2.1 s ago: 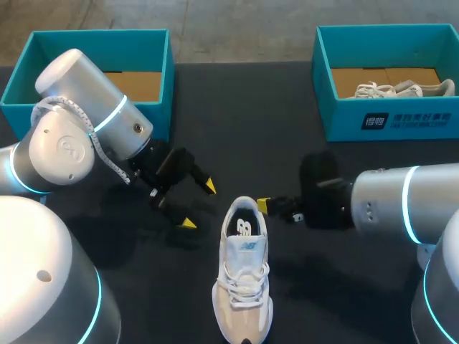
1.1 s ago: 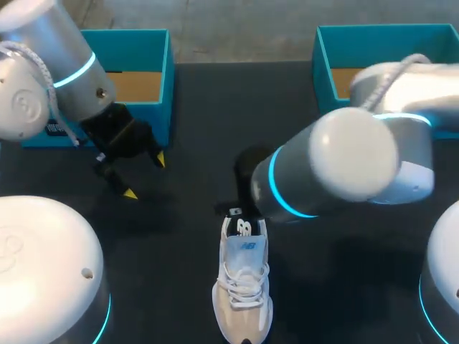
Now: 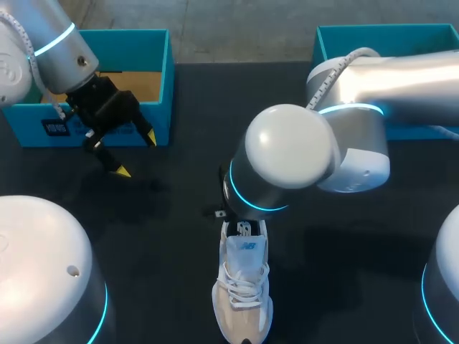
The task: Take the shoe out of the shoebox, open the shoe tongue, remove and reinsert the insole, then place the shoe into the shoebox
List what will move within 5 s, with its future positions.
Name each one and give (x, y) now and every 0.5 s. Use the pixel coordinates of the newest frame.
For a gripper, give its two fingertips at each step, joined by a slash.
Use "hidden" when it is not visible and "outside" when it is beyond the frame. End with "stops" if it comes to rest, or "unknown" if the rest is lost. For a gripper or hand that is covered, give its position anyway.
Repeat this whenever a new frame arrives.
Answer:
robot's right gripper: (231, 218)/(231, 218) (237, 219)/(237, 219) (239, 218)/(239, 218) (242, 224)/(242, 224) (238, 221)/(238, 221) (238, 215)/(238, 215) (240, 229)/(240, 229) (239, 237)/(239, 237) (244, 240)/(244, 240) (240, 246)/(254, 245) (230, 250)/(259, 249)

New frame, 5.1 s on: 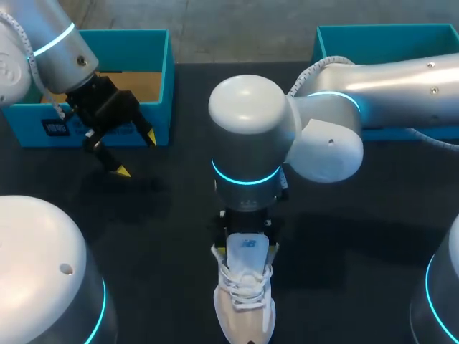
robot's right gripper: (227, 251)/(261, 249) (221, 253)/(263, 249) (224, 252)/(265, 248) (223, 253)/(265, 246) (224, 256)/(266, 249) (225, 254)/(268, 245) (219, 269)/(263, 256) (231, 262)/(249, 256) (242, 260)/(247, 259) (247, 251)/(248, 251) (247, 246)/(251, 246)

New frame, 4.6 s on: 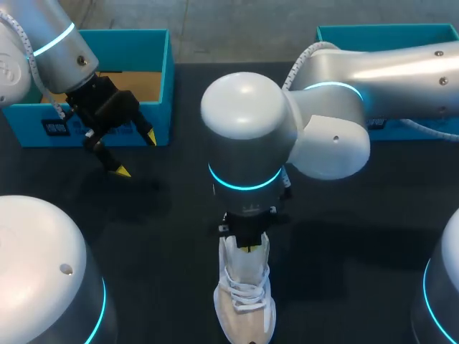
robot's left gripper: (151, 146)/(129, 174) (151, 146)/(129, 174) (151, 146)/(129, 174) (151, 146)/(129, 174) (151, 146)/(129, 174) (151, 146)/(129, 174) (149, 145)/(127, 173) (134, 133)/(115, 160) (129, 128)/(111, 153) (123, 128)/(105, 153) (120, 130)/(98, 155)
robot's right gripper: (248, 249)/(248, 249) (245, 244)/(251, 243) (241, 246)/(249, 246) (233, 238)/(249, 235) (220, 229)/(253, 208) (225, 239)/(244, 206) (230, 233)/(241, 197) (233, 221)/(239, 185) (237, 219)/(240, 184) (239, 220)/(239, 187) (239, 215)/(239, 190)

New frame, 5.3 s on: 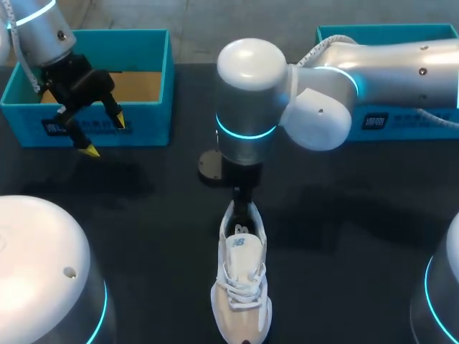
white and beige sneaker: (242, 274) (240, 272) (235, 262) (233, 240) (233, 220) (239, 213) (266, 201) (301, 170) (309, 162) (330, 135) (352, 102)
robot's left gripper: (119, 129)/(97, 154) (120, 130)/(98, 155) (119, 129)/(97, 154) (108, 125)/(92, 149) (91, 121)/(86, 143) (91, 122)/(87, 143) (62, 113)/(68, 129) (25, 102)/(43, 109) (25, 100)/(45, 107) (15, 94)/(46, 92) outside/(31, 86)
robot's right gripper: (240, 215)/(240, 196) (243, 217)/(243, 203) (242, 208)/(242, 204) (254, 184)/(255, 180) (265, 167)/(267, 163) (268, 165)/(270, 162) (286, 142)/(287, 137) (308, 110)/(308, 105) (310, 110)/(310, 106) (327, 82)/(327, 78) (354, 37)/(354, 33)

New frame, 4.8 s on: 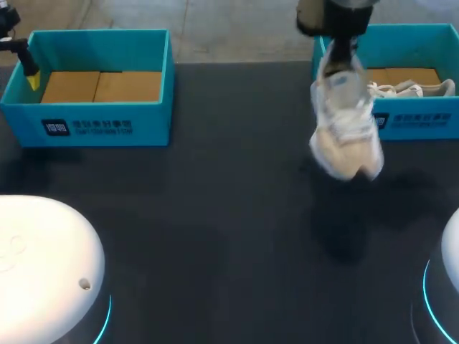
white and beige sneaker: (346, 114) (362, 85) (370, 75) (388, 57) (404, 43) (421, 36) (429, 34) (427, 33) (417, 30) (413, 24) (408, 26)
robot's right gripper: (340, 57)/(339, 53) (354, 30)/(354, 26) (357, 26)/(357, 22) (380, 12)/(380, 8) (399, 3)/outside outside (419, 0)/outside outside outside outside outside

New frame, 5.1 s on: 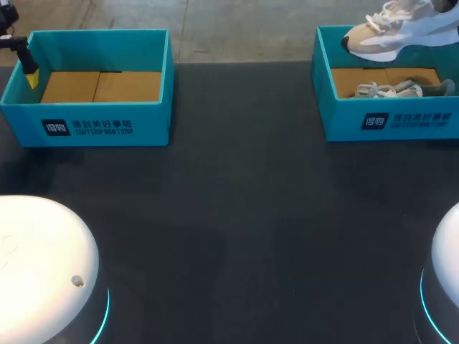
white and beige sneaker: (407, 27) (404, 21) (399, 29) (395, 37) (394, 42) (392, 48) (390, 54) (388, 61) (386, 67) stops
robot's right gripper: outside outside (457, 19)/outside (450, 29)/(454, 28) (449, 35)/(453, 34) (446, 43)/(450, 42) (443, 49)/(447, 49) (439, 60)/(444, 59) (435, 65)/(439, 64) stops

